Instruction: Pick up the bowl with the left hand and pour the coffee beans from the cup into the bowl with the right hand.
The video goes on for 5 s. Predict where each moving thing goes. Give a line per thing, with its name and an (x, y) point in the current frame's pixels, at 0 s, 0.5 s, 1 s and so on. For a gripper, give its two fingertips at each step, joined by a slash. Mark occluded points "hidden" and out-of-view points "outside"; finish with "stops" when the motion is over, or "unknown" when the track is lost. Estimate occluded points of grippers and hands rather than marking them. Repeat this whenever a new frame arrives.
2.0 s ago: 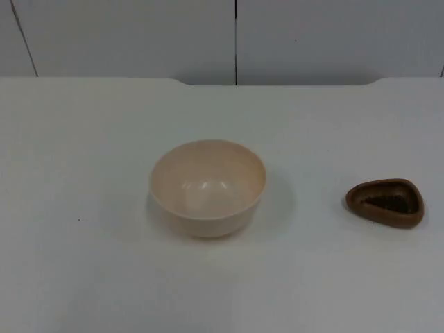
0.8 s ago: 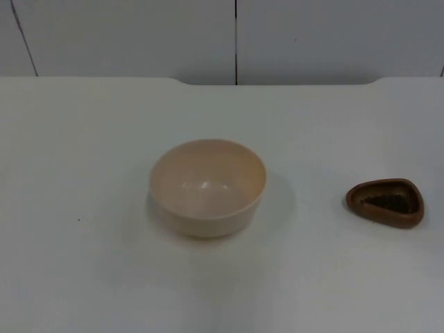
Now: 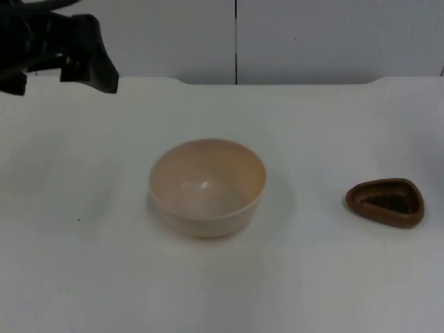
beige plastic bowl: (208, 188) (208, 188) (208, 188) (208, 188) (208, 188) (208, 188) (208, 188) (208, 190) (209, 191) (209, 184) (210, 171)
robot's left gripper: (26, 83)/(99, 83) (74, 143)/(138, 134) (125, 150)/(183, 138) (129, 161)/(187, 153) (127, 173)/(184, 168) (130, 171)/(186, 166) (133, 175)/(189, 171) (151, 192)/(189, 189) (169, 191)/(171, 191) (170, 187)/(171, 187) (170, 175)/(172, 175)
robot's right gripper: outside outside outside outside (439, 192)/outside (435, 206)/outside (434, 207)/outside (434, 207)/outside (434, 207)/outside (433, 207)/outside (421, 211)/outside

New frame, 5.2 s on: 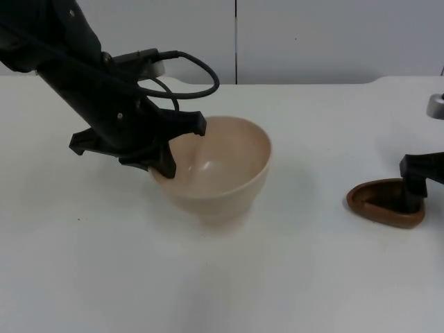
beige plastic bowl: (211, 166) (211, 166) (211, 168) (217, 154) (242, 130) (276, 108) (302, 75) (306, 51) (305, 45) (308, 44) (310, 41)
brown wooden cup: (386, 203) (399, 205) (412, 205) (421, 138) hidden hidden hidden hidden hidden hidden hidden
dark coffee beans: (388, 203) (400, 205) (414, 205) (423, 139) hidden hidden hidden hidden hidden hidden hidden
robot's left gripper: (170, 173)/(172, 173) (170, 173)/(171, 173) (170, 174)/(171, 174) (170, 175)/(172, 174) (178, 128)/(179, 128) (232, 127)/(233, 127) (263, 69)/(264, 68) (262, 70)/(263, 70) (267, 69)/(268, 68) (270, 69)/(271, 68) (271, 67)/(272, 67)
robot's right gripper: (422, 211)/outside (442, 215)/outside outside outside outside outside outside outside outside outside outside

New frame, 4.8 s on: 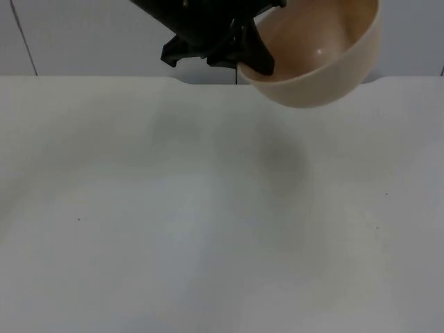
beige plastic bowl: (309, 42) (310, 40) (311, 40) (311, 44) (311, 51) (300, 43) (285, 21) (284, 24) (278, 29) (276, 26) (274, 23)
dark coffee beans: hidden hidden (300, 45) hidden hidden hidden hidden hidden hidden hidden (262, 61)
robot's left gripper: (271, 68)/(272, 67) (272, 67)/(273, 67) (272, 67)/(273, 66) (274, 70)/(275, 69) (274, 74)/(275, 74) (278, 69)/(279, 69) (253, 52)/(254, 52) (248, 55)/(249, 54) (245, 58)/(246, 57) (242, 54)/(243, 53) (241, 52)/(242, 51)

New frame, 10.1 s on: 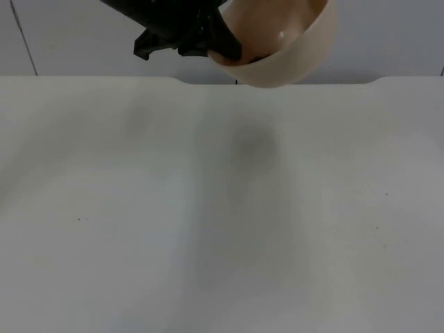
beige plastic bowl: (273, 26) (273, 26) (273, 26) (271, 24) (268, 21) (265, 18) (264, 15) (264, 14) (266, 20) (255, 66) (192, 114)
dark coffee beans: (260, 63) (260, 63) (260, 63) (258, 61) (253, 58) (250, 55) (248, 53) (249, 51) (253, 46) hidden (169, 142)
robot's left gripper: (239, 53)/(240, 52) (239, 53)/(240, 52) (239, 53)/(240, 52) (237, 50)/(238, 50) (235, 47)/(236, 47) (232, 43)/(233, 43) (230, 41)/(231, 40) (230, 40)/(231, 39) (234, 46)/(235, 46) (223, 96)/(223, 96) (147, 112)/(148, 112)

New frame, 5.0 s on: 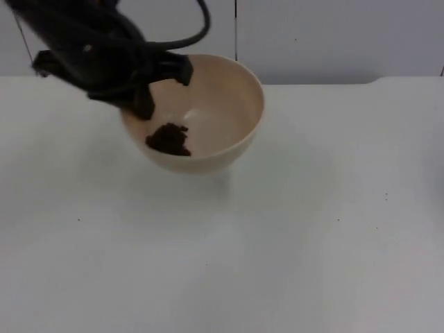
beige plastic bowl: (192, 114) (102, 134) (82, 166) (119, 194) (174, 177) (197, 198) (201, 199) (212, 196) (212, 203) stops
brown wooden cup: hidden hidden hidden hidden hidden hidden (443, 206) (443, 202) (443, 203) (443, 211) (443, 218)
dark coffee beans: (169, 142) (84, 173) (65, 207) (104, 231) (162, 210) (185, 228) (188, 227) (199, 223) stops
robot's left gripper: (147, 112)/(148, 112) (4, 122)/(5, 122) (21, 154)/(22, 154) (65, 222)/(66, 222) (132, 182)/(134, 182) (152, 200)/(153, 200) (156, 199)/(157, 199) (169, 202)/(170, 202) stops

